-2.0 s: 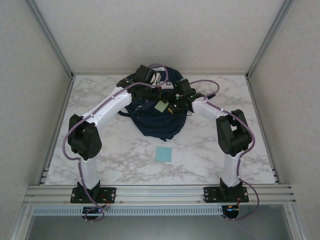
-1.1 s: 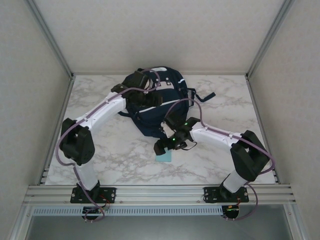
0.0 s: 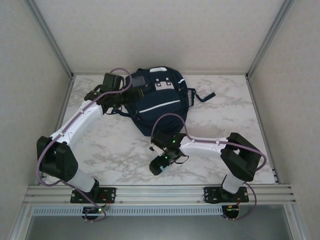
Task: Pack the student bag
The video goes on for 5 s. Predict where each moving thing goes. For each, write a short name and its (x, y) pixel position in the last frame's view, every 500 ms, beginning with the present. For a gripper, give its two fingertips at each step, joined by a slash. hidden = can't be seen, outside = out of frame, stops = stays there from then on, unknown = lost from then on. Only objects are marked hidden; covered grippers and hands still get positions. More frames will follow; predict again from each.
blue sticky note pad: (162, 164) (161, 166) (160, 167) (161, 160) (175, 145) (195, 127) (203, 122) (192, 118) (175, 111) (166, 107) (163, 106)
left gripper: (141, 89)/(143, 97) (141, 89)/(143, 97) (141, 89)/(143, 97) (141, 89)/(143, 97) (150, 97)/(150, 104) (165, 110)/(160, 117) (168, 113)/(164, 119) (165, 104)/(163, 106) (164, 97)/(163, 99) (164, 98)/(163, 100) (164, 95)/(163, 100)
right gripper: (155, 175)/(150, 167) (155, 176)/(150, 169) (153, 178)/(147, 170) (155, 169)/(150, 162) (168, 151)/(166, 143) (187, 129)/(189, 121) (194, 121)/(198, 113) (185, 117)/(189, 110) (173, 111)/(176, 105) (167, 108)/(170, 102) (165, 107)/(168, 100)

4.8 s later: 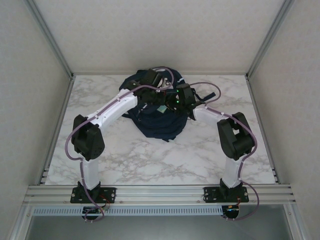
navy backpack: (157, 103) (157, 103) (157, 103) (157, 103) (159, 103) (163, 104) stops
left gripper: (163, 98)/(162, 101) (165, 89)/(165, 98) (141, 89)/(143, 98) (141, 96)/(143, 104) (146, 105)/(147, 112) (154, 109)/(155, 114) (157, 108)/(158, 111) (157, 108)/(158, 112) (156, 108)/(158, 112) (156, 110)/(157, 113) (155, 111)/(157, 114)
right gripper: (166, 107)/(169, 101) (163, 107)/(166, 98) (169, 120)/(173, 110) (171, 125)/(175, 116) (177, 114)/(180, 107) (176, 112)/(179, 105) (163, 123)/(164, 117) (158, 130)/(157, 126) (166, 132)/(165, 129) (179, 133)/(178, 129) (164, 129)/(163, 125)

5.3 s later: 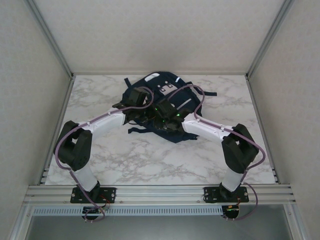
navy backpack: (164, 106) (164, 106) (164, 106) (163, 107) (163, 108) (160, 109) (157, 109) (154, 109) (153, 109) (153, 107) (150, 106)
left gripper: (154, 112)/(156, 115) (154, 112)/(156, 115) (154, 112)/(155, 115) (154, 112)/(155, 115) (152, 114)/(153, 117) (148, 112)/(148, 117) (144, 108)/(143, 115) (139, 103)/(138, 112) (138, 125)/(135, 130) (140, 129)/(137, 132) (144, 124)/(141, 128)
right gripper: (155, 127)/(154, 122) (154, 130)/(153, 126) (157, 132)/(156, 129) (169, 133)/(168, 130) (185, 125)/(184, 124) (186, 124)/(184, 122) (178, 130)/(174, 127) (169, 136)/(164, 132) (167, 137)/(162, 133) (176, 125)/(173, 122) (176, 119)/(170, 114)

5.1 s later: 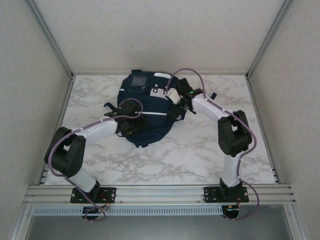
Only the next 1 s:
left gripper: (145, 123)/(142, 127) (108, 124)/(120, 123) (72, 125)/(98, 119)
right gripper: (175, 119)/(169, 113) (192, 117)/(203, 115) (209, 115)/(237, 118)

